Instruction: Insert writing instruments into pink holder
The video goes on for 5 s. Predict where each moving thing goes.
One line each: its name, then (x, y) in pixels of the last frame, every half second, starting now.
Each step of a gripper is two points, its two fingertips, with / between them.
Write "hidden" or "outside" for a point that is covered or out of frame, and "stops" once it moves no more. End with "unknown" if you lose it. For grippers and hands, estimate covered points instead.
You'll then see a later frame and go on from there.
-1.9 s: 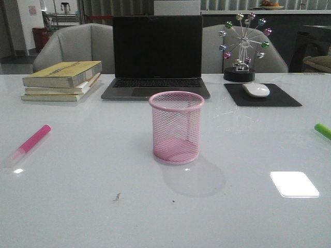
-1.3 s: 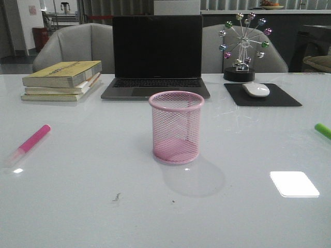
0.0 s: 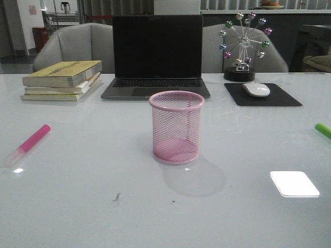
green highlighter pen: (329, 135) (329, 135) (329, 135) (329, 135) (328, 134) (322, 131) (291, 63) (220, 20) (182, 63) (178, 93) (174, 114)
robot's right gripper: outside outside outside (329, 132)/outside (320, 147)/outside (321, 146)/outside (286, 49)/(301, 49) outside/(212, 1) (166, 57)/(180, 56) (162, 70)/(178, 69) (208, 42)/(232, 41)

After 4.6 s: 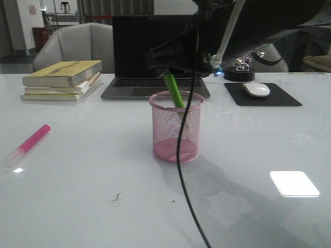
green highlighter pen: (177, 100) (173, 118) stops
pink highlighter pen: (28, 145) (28, 145) (28, 145) (28, 145) (28, 145) (28, 145) (28, 145) (27, 145) (31, 132) (72, 71) (138, 20)
robot's left gripper: outside outside outside outside outside (12, 89)/(33, 90) (20, 134)/(40, 134) (24, 143)/(44, 143) (33, 142)/(43, 142) (72, 60)/(81, 60) outside
robot's right gripper: (160, 72)/(181, 70) (235, 17)/(260, 15) outside outside outside outside outside outside outside outside outside

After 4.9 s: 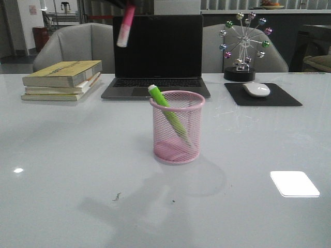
pink highlighter pen: (128, 16) (170, 34) (170, 61) (173, 81) (187, 118) stops
robot's left gripper: (129, 5)/(139, 3) (180, 9)/(192, 5) (169, 50)/(181, 48) (168, 66)/(185, 63) outside outside outside outside outside outside outside

